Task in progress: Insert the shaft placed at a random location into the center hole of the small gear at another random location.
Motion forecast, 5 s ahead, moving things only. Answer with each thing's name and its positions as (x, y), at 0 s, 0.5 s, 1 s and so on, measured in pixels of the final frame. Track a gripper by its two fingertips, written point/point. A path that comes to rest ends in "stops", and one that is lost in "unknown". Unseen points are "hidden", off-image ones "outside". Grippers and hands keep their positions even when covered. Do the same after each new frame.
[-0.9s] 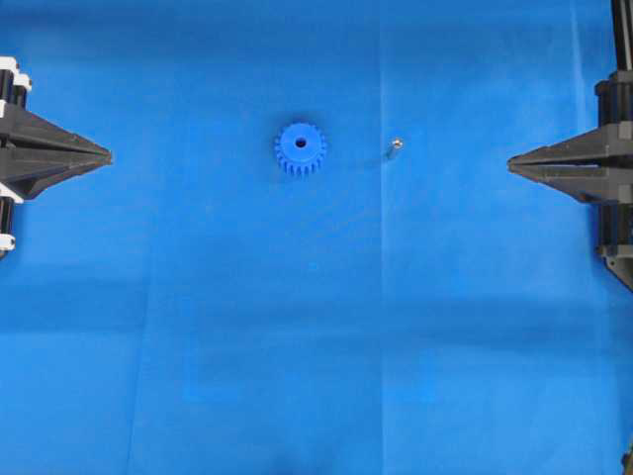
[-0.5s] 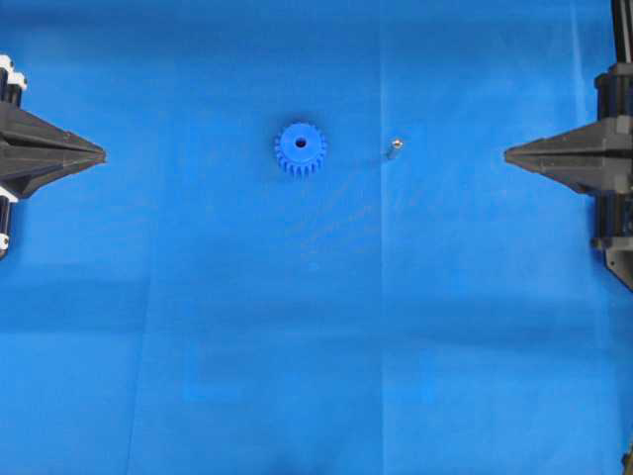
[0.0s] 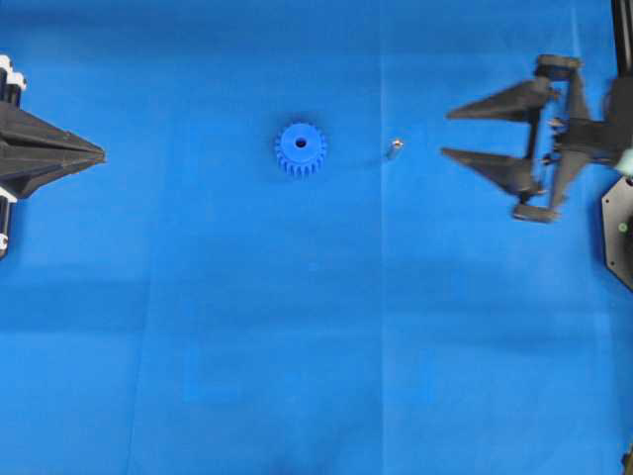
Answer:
small metal shaft: (395, 148) (395, 148) (395, 148) (395, 148) (398, 141) (384, 134) (315, 131) (297, 132) (297, 135) (298, 139) (299, 142)
robot's right gripper: (440, 153)/(448, 106) (396, 159)/(412, 113) (382, 159)/(399, 116) (390, 142)/(392, 137) (392, 133)/(394, 128) (374, 125)/(376, 120) (299, 119)/(301, 114) (283, 124)/(285, 119) (285, 127)/(287, 122) (286, 132)/(287, 127) (287, 138)/(288, 133)

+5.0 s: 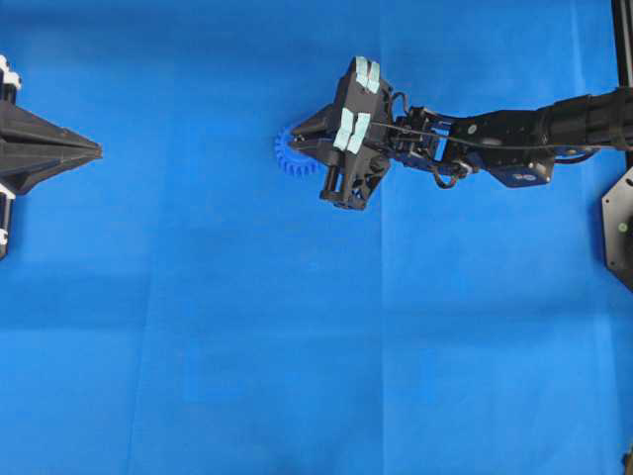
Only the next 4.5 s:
robot's left gripper: (84, 148)/(83, 155) (84, 148)/(83, 155) (84, 148)/(83, 155) (84, 148)/(83, 155) (68, 144)/(67, 151) stops
robot's right gripper: (287, 138)/(288, 133) (283, 150)/(290, 128) (275, 167)/(291, 117) (278, 154)/(294, 99) (285, 153)/(300, 95) (345, 166)/(358, 107) (383, 168)/(395, 108) stops

